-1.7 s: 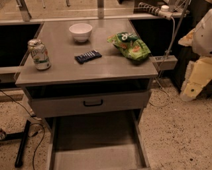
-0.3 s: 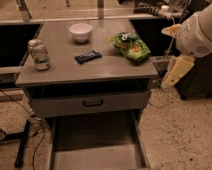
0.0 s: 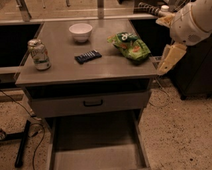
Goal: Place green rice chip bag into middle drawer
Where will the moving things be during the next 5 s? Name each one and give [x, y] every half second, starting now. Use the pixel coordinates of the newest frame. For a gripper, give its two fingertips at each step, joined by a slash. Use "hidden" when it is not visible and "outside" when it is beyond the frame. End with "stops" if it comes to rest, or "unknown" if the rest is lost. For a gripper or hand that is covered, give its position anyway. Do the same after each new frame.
robot gripper: [156, 21]/[159, 73] [154, 23]/[158, 72] [150, 25]/[153, 71] [146, 26]/[146, 68] [142, 24]/[139, 63] [138, 24]/[132, 59] [136, 27]/[129, 58] [135, 30]/[127, 57] [132, 34]/[126, 53] [130, 37]/[127, 49] [130, 38]/[127, 47]

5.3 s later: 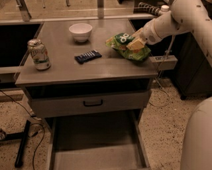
green rice chip bag: [129, 47] [128, 46] [133, 47] [140, 51] [147, 54] [153, 66] [158, 82] [154, 94] [148, 104] [141, 114] [133, 121]
robot gripper: [130, 38]/[127, 47] [129, 37]/[127, 46] [133, 38]/[132, 48] [141, 40]/[139, 51] [148, 42]/[146, 55] [155, 55]/[153, 69] [160, 71]/[159, 85] [156, 84]/[155, 97] [150, 95]/[149, 108] [144, 105]/[143, 117] [136, 114]/[135, 125]

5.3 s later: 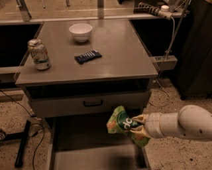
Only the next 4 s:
green rice chip bag: [128, 126] [121, 130] [114, 134] [108, 137] [104, 134] [102, 135] stops
robot gripper: [131, 119]/[130, 130] [124, 124]/[123, 134] [117, 128]/[117, 138] [111, 131]/[111, 141] [108, 129]/[106, 138] [107, 129]/[105, 139] [107, 129]/[105, 139] [107, 128]/[104, 141] [107, 126]/[103, 143]

